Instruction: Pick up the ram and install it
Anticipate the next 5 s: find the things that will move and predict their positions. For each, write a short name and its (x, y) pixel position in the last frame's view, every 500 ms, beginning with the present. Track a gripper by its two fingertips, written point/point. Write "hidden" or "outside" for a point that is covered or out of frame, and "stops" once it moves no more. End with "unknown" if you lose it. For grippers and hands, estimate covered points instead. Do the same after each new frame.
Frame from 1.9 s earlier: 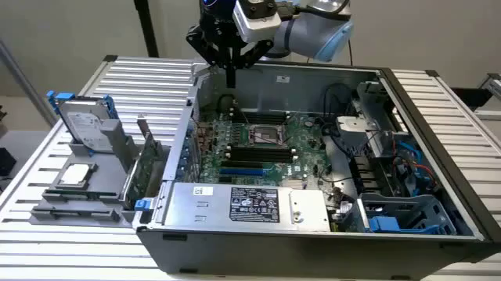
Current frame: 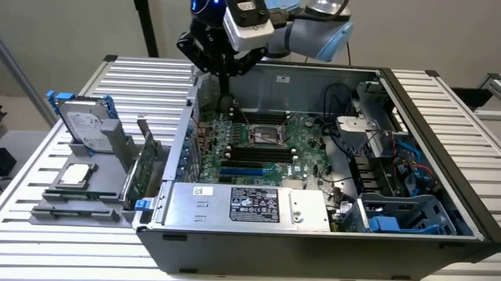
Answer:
gripper: (226, 92)/(226, 92) (215, 96)/(215, 96) (201, 98)/(201, 98) (187, 101)/(187, 101) (172, 103)/(172, 103) (158, 106)/(158, 106) (143, 108)/(143, 108) (129, 111)/(129, 111) (115, 113)/(115, 113) (101, 116)/(101, 116) (87, 119)/(87, 119)

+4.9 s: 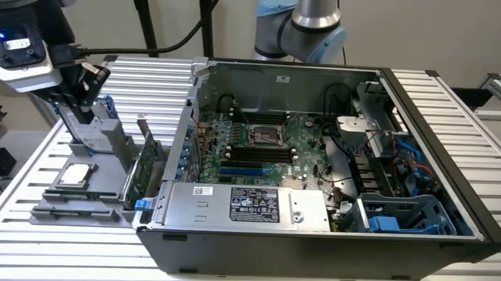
gripper: (90, 118)/(90, 118) (76, 121)/(76, 121) (64, 124)/(64, 124) (56, 129)/(56, 129) (49, 134)/(49, 134) (45, 136)/(45, 136) stops

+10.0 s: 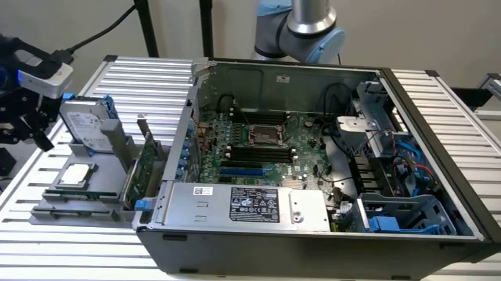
gripper: (47, 145)/(47, 145) (48, 147)/(48, 147) (49, 149)/(49, 149) (49, 151)/(49, 151) (49, 153)/(49, 153) (49, 158)/(49, 158) (50, 162)/(50, 162) (52, 165)/(52, 165) (52, 169)/(52, 169) (53, 173)/(53, 173) (56, 175)/(56, 175)

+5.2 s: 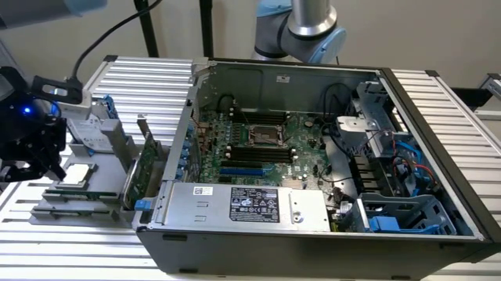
gripper: (58, 176)/(58, 176) (60, 181)/(60, 181) (59, 187)/(59, 187) (71, 167)/(42, 211) (72, 172)/(44, 215) (73, 177)/(46, 220) (76, 180)/(50, 224) (79, 184)/(53, 227) (80, 187)/(56, 231) (81, 188)/(58, 231) (82, 187)/(60, 231)

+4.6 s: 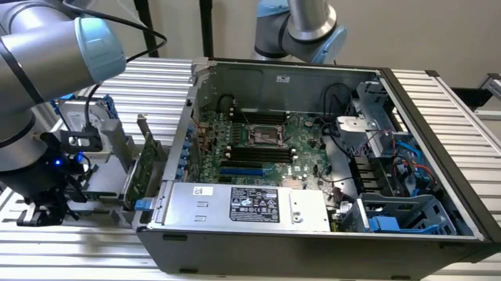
gripper: (82, 187)/(59, 231) (82, 188)/(60, 232) (81, 189)/(62, 233) (80, 189)/(62, 233) (80, 189)/(62, 233) (74, 213)/(74, 213) stops

